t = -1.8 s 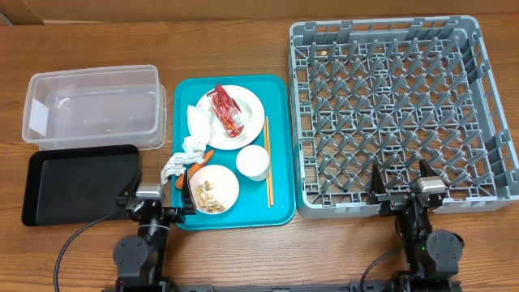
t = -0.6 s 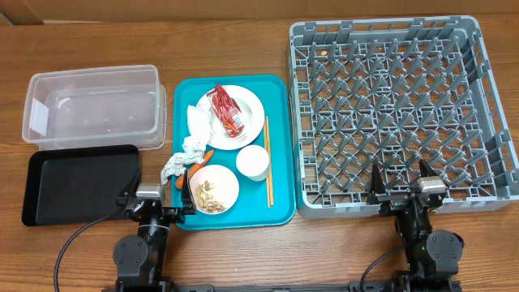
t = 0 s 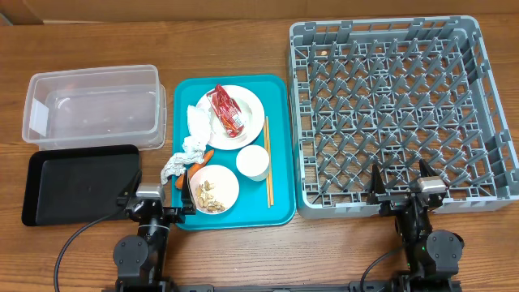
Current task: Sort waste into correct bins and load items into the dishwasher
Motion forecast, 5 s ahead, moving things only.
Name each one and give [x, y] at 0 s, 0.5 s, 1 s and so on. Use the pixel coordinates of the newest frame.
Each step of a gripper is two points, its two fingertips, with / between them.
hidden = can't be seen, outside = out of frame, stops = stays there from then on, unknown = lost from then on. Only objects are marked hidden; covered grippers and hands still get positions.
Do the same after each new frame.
robot's left gripper: [141, 171]/[185, 172] [141, 171]/[185, 172] [141, 171]/[185, 172] [141, 171]/[184, 172] [138, 168]/[182, 168] [129, 161]/[180, 167] [135, 131]/[184, 134] [169, 137]/[207, 132] [190, 148]/[204, 144] [194, 142]/[201, 141] [193, 131]/[210, 131]

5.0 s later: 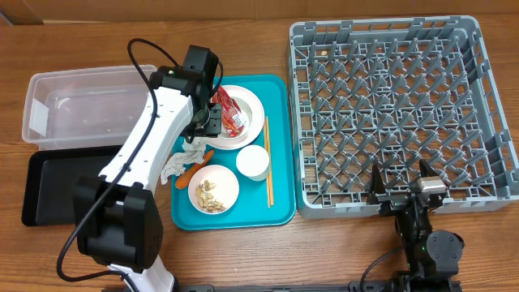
folded white napkin: [198, 125] hidden hidden hidden hidden [180, 93] [135, 102] [90, 112] [65, 119] [69, 125] [74, 130]
robot's left gripper: [193, 131]/[210, 131] [192, 140]/[212, 140] [192, 143]/[209, 144] [199, 143]/[201, 143] [195, 137]/[195, 137] [174, 88]/[174, 88] [95, 96]/[95, 96] [49, 107]/[49, 107] [59, 112]/[59, 112] [67, 117]/[67, 117] [68, 127]/[77, 115]

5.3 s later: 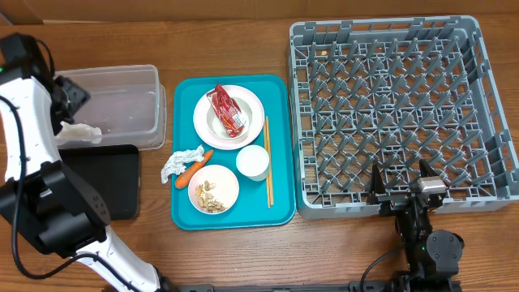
red snack wrapper: [226, 110] [226, 110] [226, 110] [226, 110] [226, 110] [226, 111] [225, 113] [225, 106] [224, 90] [150, 68] [99, 90]
robot's left gripper: [62, 123]/[82, 101] [109, 81]/[140, 59] [189, 78]/[227, 66] [215, 99]/[245, 95] [217, 118]/[242, 113] [212, 127]/[239, 119] [216, 126]/[237, 119] [225, 122]/[227, 122] [218, 99]/[218, 99] [142, 85]/[142, 85] [101, 107]/[101, 107]

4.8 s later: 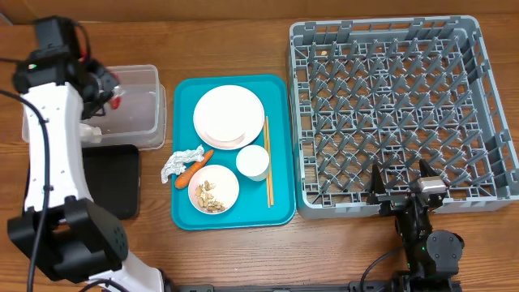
red snack wrapper: [100, 81] [97, 103] [96, 114] stops
robot's left gripper: [103, 97]/[103, 97] [96, 115]/[96, 114] [87, 113]/[97, 89] [121, 108]/[141, 87] [175, 132]/[203, 121] [192, 150]/[223, 141] [184, 153]/[216, 145] [183, 156]/[213, 149] [184, 161]/[212, 155] [197, 157]/[199, 157] [196, 150]/[196, 150]

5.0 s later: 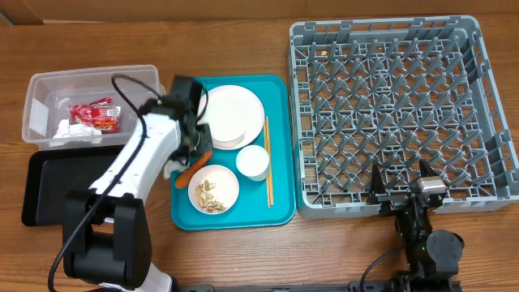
crumpled white napkin: [181, 157] [181, 116] [147, 110] [129, 104] [122, 103] [131, 108] stops
robot's left gripper: [196, 150]/[196, 150] [178, 108]/[179, 108] [128, 103]/[128, 103] [113, 96]/[113, 96] [124, 99]/[124, 99] [122, 117]/[146, 97] [146, 128]/[174, 99] [172, 146]/[195, 132] [207, 153]/[207, 152] [228, 166]/[228, 166] [236, 171]/[236, 171]

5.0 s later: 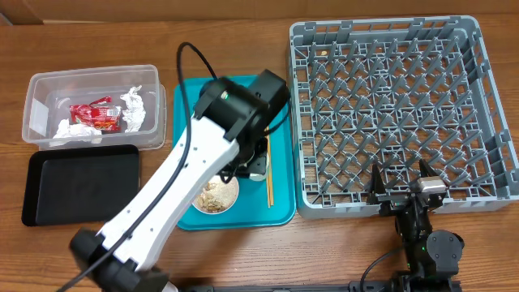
robot's left gripper: [236, 171]/[236, 171] [223, 183]/[224, 183] [225, 183]/[225, 183] [227, 181]/[230, 181] [226, 185]/[235, 185] [225, 188]/[236, 188] [225, 193]/[237, 193] [228, 197]/[228, 197] [210, 178]/[210, 178] [183, 171]/[186, 171] [181, 167]/[190, 168]

